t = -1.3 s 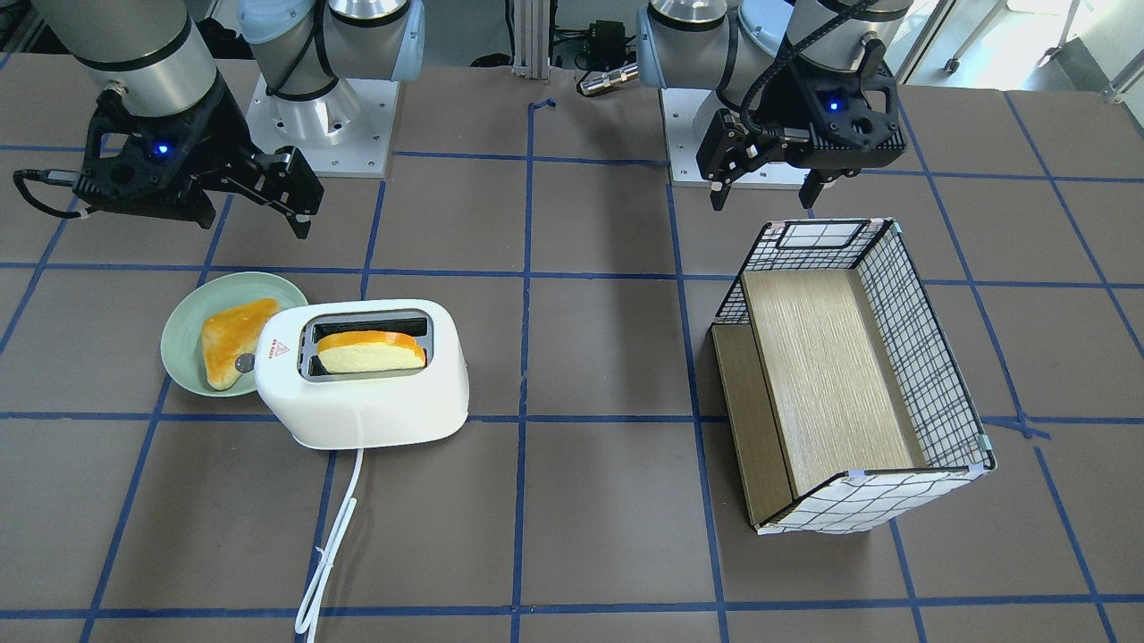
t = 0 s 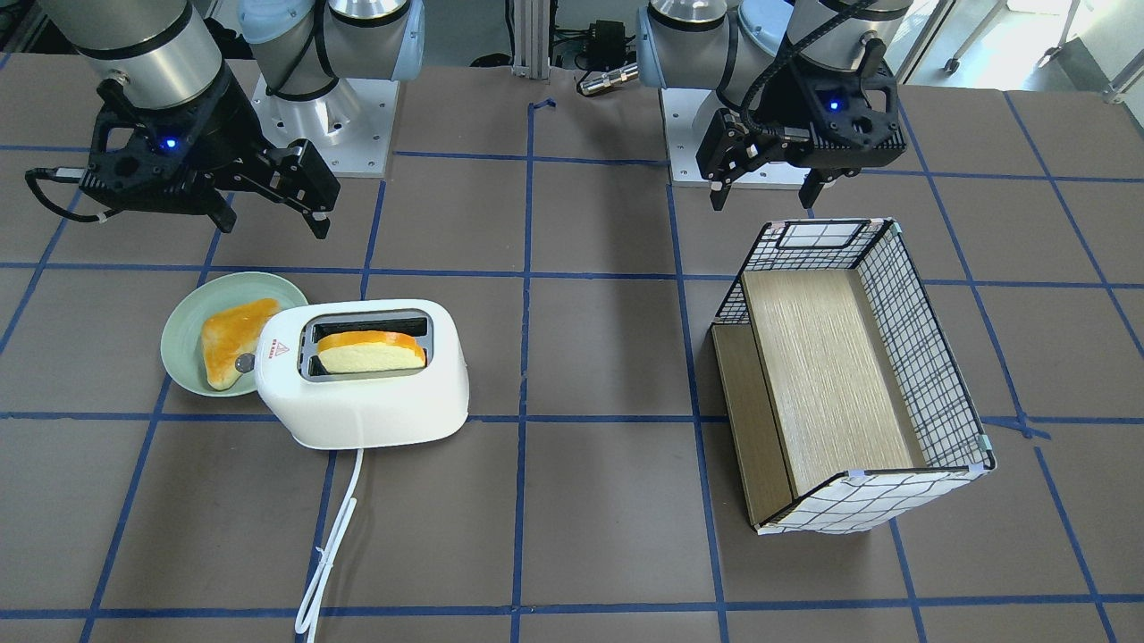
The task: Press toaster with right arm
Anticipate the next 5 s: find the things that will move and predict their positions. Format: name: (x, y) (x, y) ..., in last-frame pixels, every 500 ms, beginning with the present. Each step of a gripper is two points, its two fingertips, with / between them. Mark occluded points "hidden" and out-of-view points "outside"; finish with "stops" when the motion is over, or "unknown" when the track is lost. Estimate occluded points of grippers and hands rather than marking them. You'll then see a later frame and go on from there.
robot's right gripper: (321, 233)/(235, 227) (312, 241)/(228, 235) (272, 255)/(242, 253) (190, 266)/(190, 266) (206, 302)/(205, 302) (211, 323)/(211, 323) (226, 326)/(226, 326) (249, 332)/(249, 332) (248, 347)/(248, 347) (253, 352)/(252, 352) (255, 358)/(255, 358)

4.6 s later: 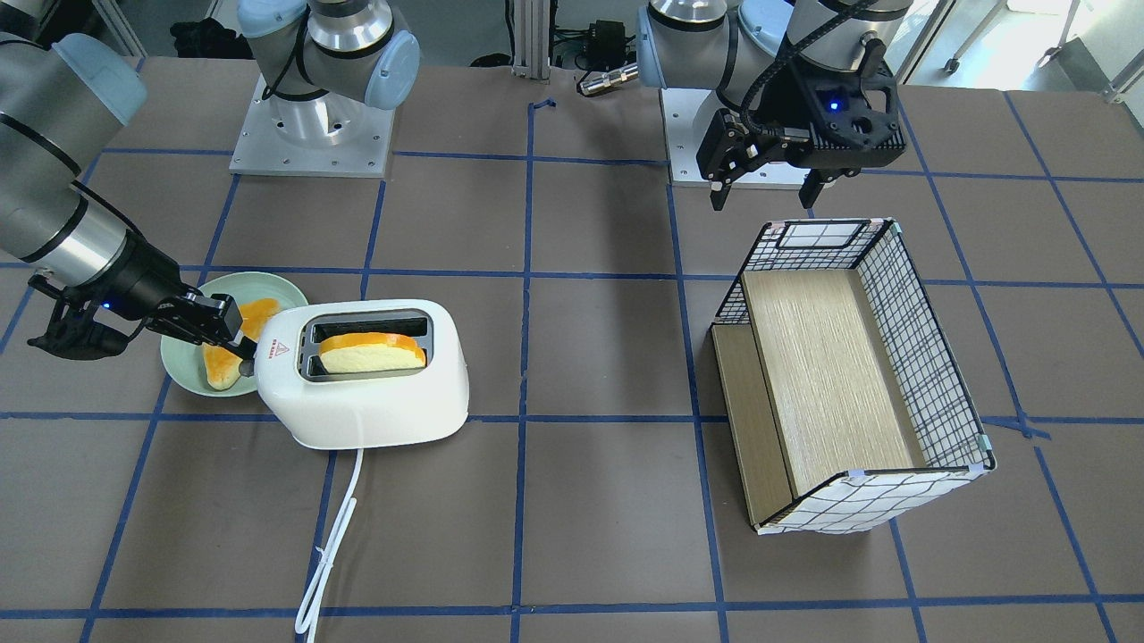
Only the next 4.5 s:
robot's right gripper: (254, 353)/(253, 353) (256, 359)/(255, 360) (257, 365)/(257, 365) (249, 364)/(249, 364) (204, 345)/(175, 343) (160, 270)/(92, 263) (139, 242)/(67, 232) (135, 226)/(58, 210) (143, 221)/(63, 202) (217, 220)/(136, 201)

